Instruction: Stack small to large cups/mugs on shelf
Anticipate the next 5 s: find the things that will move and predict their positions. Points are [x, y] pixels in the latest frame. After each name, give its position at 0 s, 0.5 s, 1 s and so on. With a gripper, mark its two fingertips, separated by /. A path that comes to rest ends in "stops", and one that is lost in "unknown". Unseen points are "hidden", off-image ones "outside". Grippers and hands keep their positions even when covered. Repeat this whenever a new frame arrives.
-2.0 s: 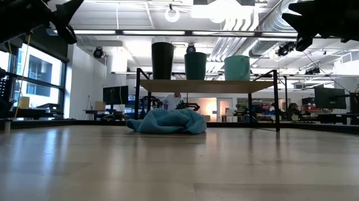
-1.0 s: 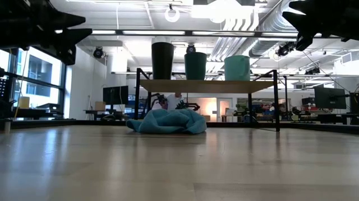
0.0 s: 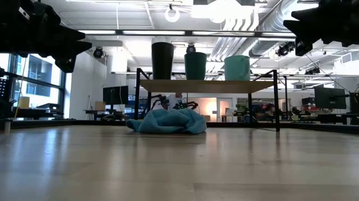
robot's right gripper: [287, 25]/[280, 32] [289, 32]/[282, 39] [288, 32]/[281, 38] [291, 30]/[283, 36] [288, 42]/[281, 47] [283, 56]/[278, 59] [283, 59]/[278, 62] [289, 58]/[282, 61] [288, 59]/[281, 62] stops

